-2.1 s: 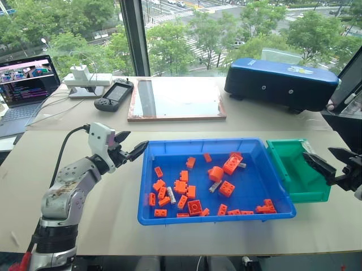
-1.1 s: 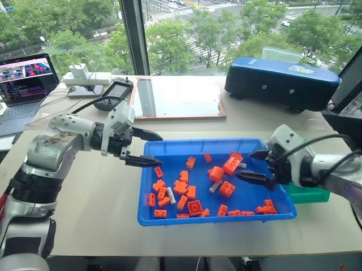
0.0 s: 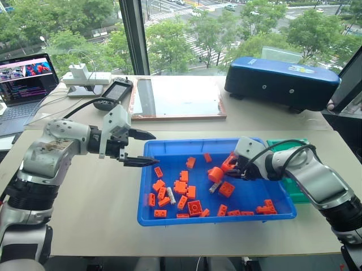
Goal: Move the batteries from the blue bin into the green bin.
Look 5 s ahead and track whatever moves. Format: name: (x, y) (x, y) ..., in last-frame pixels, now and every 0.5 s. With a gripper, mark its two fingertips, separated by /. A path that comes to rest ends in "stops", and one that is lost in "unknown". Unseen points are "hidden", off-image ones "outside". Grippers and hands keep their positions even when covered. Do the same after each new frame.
silver battery: hidden hidden hidden hidden (235, 164) (235, 164) (235, 167) (260, 165) (302, 158) hidden hidden
large orange brick: (230, 163) (231, 159) (203, 154) (173, 154) (168, 162) stops
rounded orange block: (216, 174) (214, 176) (205, 179) (200, 181) stops
small orange block: (236, 156) hidden hidden hidden (248, 158) (248, 158) hidden hidden (253, 158) (253, 158) hidden
left gripper: (156, 138)/(159, 161) (156, 137)/(159, 160) (154, 137)/(158, 159) (154, 136)/(158, 158) (164, 135)/(166, 158) (164, 141)/(165, 165) (162, 147)/(162, 170) (170, 142)/(170, 166) (184, 133)/(184, 156) (180, 132)/(180, 155) (175, 138)/(175, 160)
right gripper: (230, 162)/(225, 173) (231, 160)/(228, 166) (203, 155)/(199, 161) (185, 152)/(180, 160) (236, 154)/(228, 172) (242, 156)/(232, 173) (236, 162)/(229, 172) (260, 160)/(254, 166) (303, 151)/(296, 156) (279, 134)/(261, 154) (231, 172)/(218, 190)

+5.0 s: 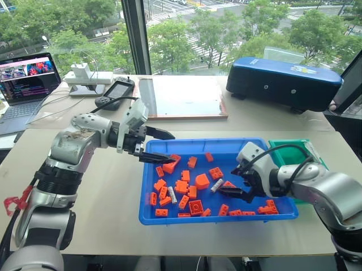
silver battery: (215, 186) (215, 186) (215, 186) (215, 186) (215, 186) (233, 183) (261, 182) (288, 180) hidden hidden hidden
square orange brick: (228, 189) (231, 183) (241, 162) (239, 161) hidden hidden hidden (238, 161) hidden hidden hidden
small orange brick: (191, 192) (191, 192) (191, 192) (191, 192) (191, 192) (191, 192) (191, 192) (191, 192) (191, 192) (191, 192) (199, 193)
left gripper: (175, 138)/(175, 160) (181, 128)/(182, 151) (180, 126)/(182, 148) (179, 127)/(181, 150) (177, 131)/(178, 154) (174, 138)/(171, 162) (170, 139)/(168, 163) (166, 141)/(164, 164) (163, 144)/(162, 167) (163, 145)/(160, 169) (161, 147)/(159, 171)
right gripper: (231, 172)/(218, 190) (235, 177)/(226, 188) (241, 157)/(232, 168) (231, 163)/(217, 179) (223, 173)/(209, 189) (238, 166)/(225, 179) (266, 148)/(250, 163) (294, 130)/(275, 147) (211, 160)/(199, 180) (187, 170)/(180, 193) (198, 166)/(191, 185)

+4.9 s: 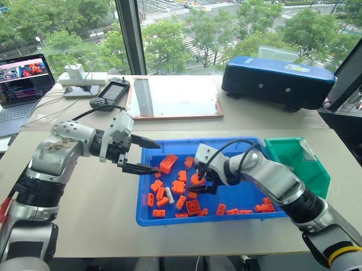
silver battery: (171, 195) (171, 195) (171, 195) (171, 195) (170, 195) (169, 196) (168, 196) (167, 196) (167, 196) (167, 196) (181, 183)
rounded orange block: (198, 180) (201, 168) (201, 165) (201, 165) hidden hidden (201, 165) hidden hidden (201, 165) (201, 165)
square orange brick: (180, 187) (180, 187) (180, 187) (179, 187) (181, 184) (190, 177) (200, 170) hidden hidden hidden (241, 171)
small orange brick: (192, 193) (214, 194) stops
small orange brick: (183, 176) (183, 176) (183, 176) (183, 176) (184, 177) (190, 178) (197, 180) hidden hidden hidden hidden
small orange brick: (182, 202) (182, 202) (182, 202) (182, 202) (183, 203) (187, 204) (191, 205) stops
hollow square orange brick: (194, 208) (194, 208) (194, 208) (194, 208) (195, 208) (199, 207) (203, 206) stops
left gripper: (161, 147)/(159, 171) (161, 146)/(160, 170) (161, 145)/(160, 169) (160, 145)/(160, 168) (158, 144)/(159, 168) (158, 144)/(159, 167) (158, 143)/(159, 167) (158, 144)/(158, 168) (156, 146)/(156, 170) (149, 154)/(147, 178) (152, 152)/(150, 176)
right gripper: (194, 168)/(186, 189) (211, 162)/(209, 176) (205, 162)/(203, 176) (182, 167)/(174, 185) (183, 171)/(176, 191) (192, 166)/(185, 183) (202, 162)/(194, 175) (204, 162)/(198, 177) (179, 174)/(172, 194) (168, 183)/(164, 205) (180, 173)/(177, 194)

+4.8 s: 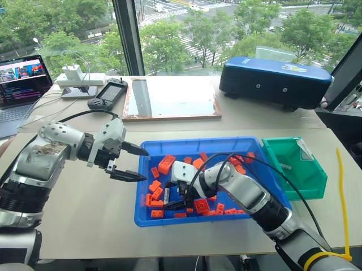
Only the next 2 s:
silver battery: (167, 196) (203, 165) (268, 155) (299, 167) (296, 173)
left gripper: (149, 155)/(147, 178) (157, 148)/(155, 172) (167, 136)/(169, 158) (164, 123)/(171, 144) (148, 111)/(161, 129)
right gripper: (165, 185)/(163, 207) (203, 156)/(197, 174) (271, 148)/(258, 162) (323, 137)/(303, 150) (356, 115)/(334, 128)

